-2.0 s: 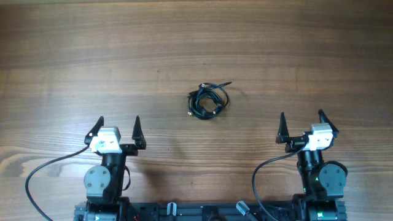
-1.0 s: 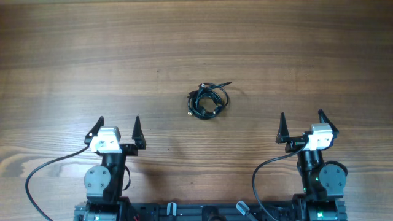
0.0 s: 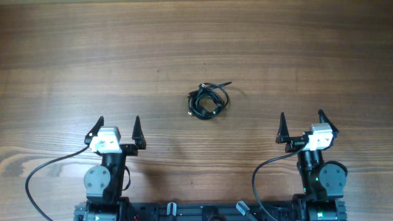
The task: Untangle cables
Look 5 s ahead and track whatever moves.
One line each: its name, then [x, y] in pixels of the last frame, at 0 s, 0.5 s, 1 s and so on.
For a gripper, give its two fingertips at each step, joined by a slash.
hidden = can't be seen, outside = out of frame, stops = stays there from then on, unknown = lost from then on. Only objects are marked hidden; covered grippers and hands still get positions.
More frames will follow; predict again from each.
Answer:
robot's left gripper: [103, 117]/[136, 117] [109, 116]/[142, 118] [138, 120]/[169, 149] [139, 108]/[167, 137] [149, 74]/[172, 94] [160, 79]/[190, 85] [168, 88]/[196, 90] [182, 102]/[210, 104] [189, 98]/[216, 101] [195, 93]/[220, 103] [195, 89]/[222, 96]

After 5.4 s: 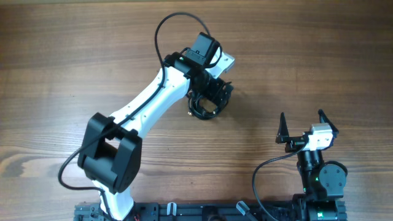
thin black USB cable: [211, 98] [211, 96] [219, 69] [196, 57] [179, 85] [180, 101] stops
thick coiled black cable: [205, 104] [205, 104] [208, 95] [209, 89] stops
robot's left gripper: [207, 81]/[228, 97] [207, 70]/[216, 78] [213, 62]/[213, 62] [167, 35]/[167, 35] [163, 51]/[167, 50] [153, 58]/[179, 54] [153, 62]/[181, 57] [149, 67]/[183, 62] [158, 74]/[192, 69] [170, 87]/[200, 83] [193, 76]/[217, 85]

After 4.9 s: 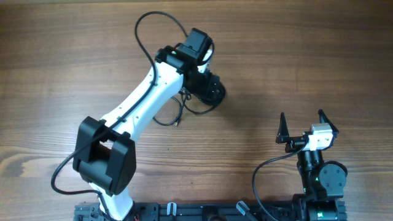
thin black USB cable: [181, 101] [181, 101] [181, 101] [195, 108] [212, 82] [163, 63] [163, 82] [163, 89] stops
robot's left gripper: [189, 83]/[214, 91] [199, 80]/[210, 85] [195, 82]/[209, 90] [198, 86]/[198, 86] [203, 60]/[204, 60] [138, 42]/[138, 42] [145, 63]/[148, 62] [147, 65]/[155, 61] [165, 88]/[196, 86] [172, 108]/[205, 108] [191, 124]/[223, 124]

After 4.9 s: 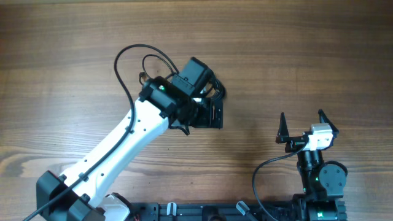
robot's left gripper: [189, 121]/[221, 121] [199, 134]/[232, 131] [143, 121]/[169, 101] [122, 118]/[145, 95] [138, 121]/[166, 104] [158, 115]/[189, 105] [158, 115]/[189, 105] [155, 112]/[186, 101] [137, 118]/[165, 103] stops

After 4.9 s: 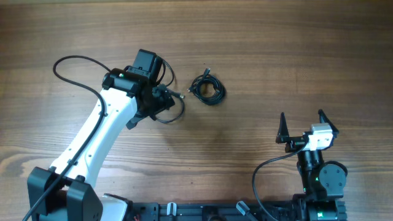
robot's left gripper: [137, 119]/[165, 104] [137, 118]/[165, 103] [137, 118]/[165, 103] [137, 118]/[165, 103] [137, 118]/[165, 103] [142, 116]/[169, 101] [144, 113]/[171, 97] [119, 113]/[144, 93] stops
robot's right gripper: [282, 114]/[318, 111] [282, 114]/[318, 111] [282, 114]/[318, 111] [282, 114]/[318, 111] [282, 114]/[318, 111] [282, 114]/[318, 111] [282, 114]/[318, 111] [266, 121]/[290, 113] [281, 118]/[298, 101] [242, 63]/[244, 72] [210, 74]/[233, 86]

